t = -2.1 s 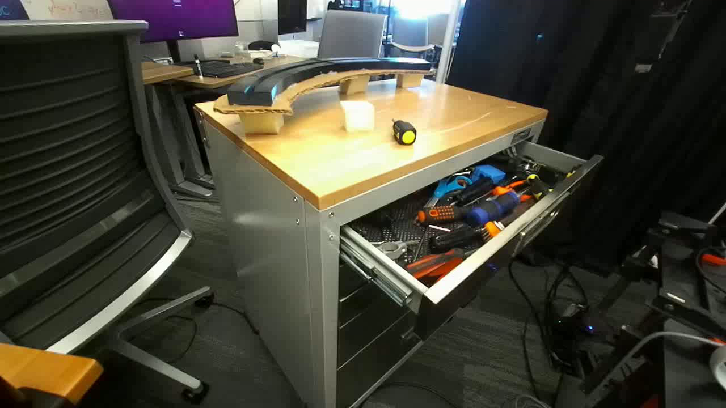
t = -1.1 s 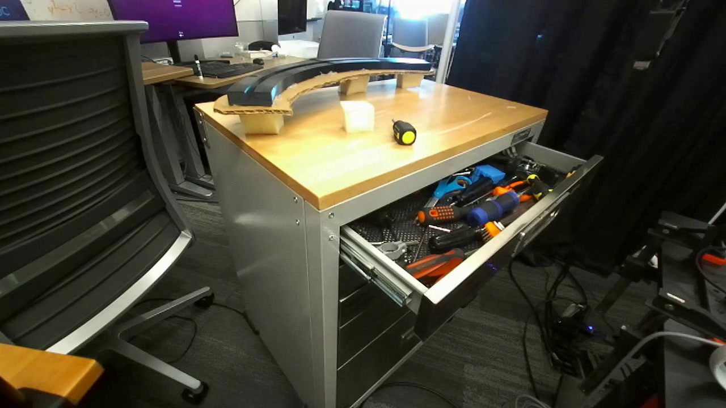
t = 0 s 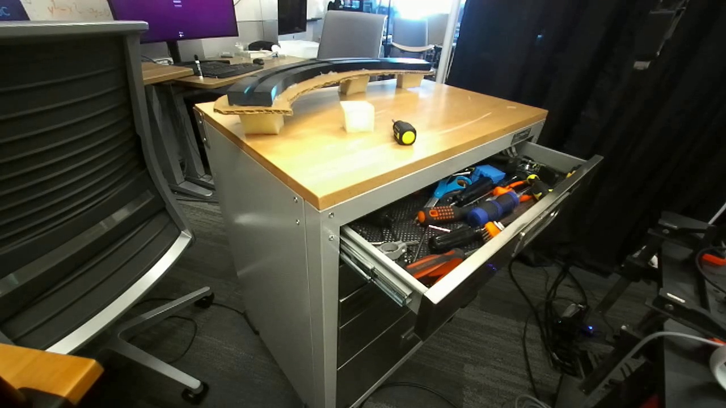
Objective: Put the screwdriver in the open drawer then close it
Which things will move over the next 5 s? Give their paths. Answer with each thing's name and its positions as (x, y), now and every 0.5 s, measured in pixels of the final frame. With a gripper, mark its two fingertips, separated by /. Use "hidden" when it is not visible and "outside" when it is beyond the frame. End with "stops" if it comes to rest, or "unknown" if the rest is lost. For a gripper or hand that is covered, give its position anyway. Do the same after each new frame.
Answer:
black and yellow screwdriver: (403, 131) (403, 131) (403, 131) (403, 131) (401, 130) (395, 128) (394, 129) (416, 138) (458, 164) (491, 193) (487, 198)
gripper: (646, 68)/(635, 84) (631, 75)/(611, 86) (525, 120)/(491, 117) (456, 133)/(420, 127) (415, 126)/(375, 121) (405, 118)/(364, 119) (414, 132)/(381, 135) (407, 133)/(393, 135) (449, 148)/(437, 153) (509, 210)/(501, 219) (503, 210)/(495, 219)

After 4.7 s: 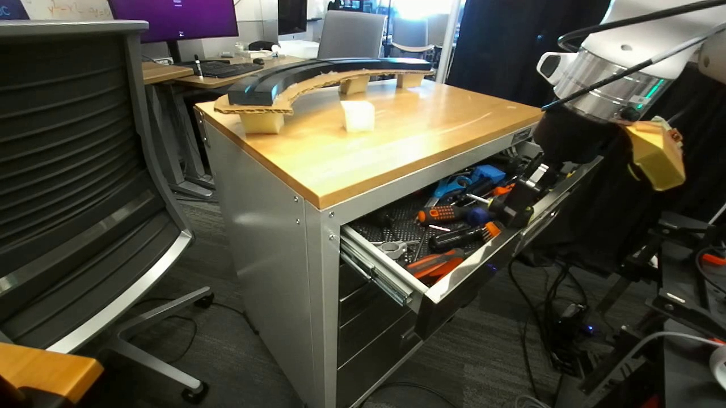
black and yellow screwdriver: (500, 209) (475, 189) (461, 205) (455, 215) (452, 214) (449, 212) hidden hidden hidden hidden hidden
black-fronted tool drawer: (472, 224) (472, 224) (472, 224) (472, 224) (468, 223) (452, 218) (433, 210) (428, 204) stops
gripper: (510, 213)/(502, 223) (485, 195)/(476, 204) (490, 170)/(464, 189) (580, 204)/(551, 233) (563, 225)/(550, 236) (513, 224)/(512, 225) (472, 187)/(471, 187) (465, 180)/(463, 180) (511, 190)/(492, 197) (554, 221)/(532, 239) (521, 110)/(492, 127)

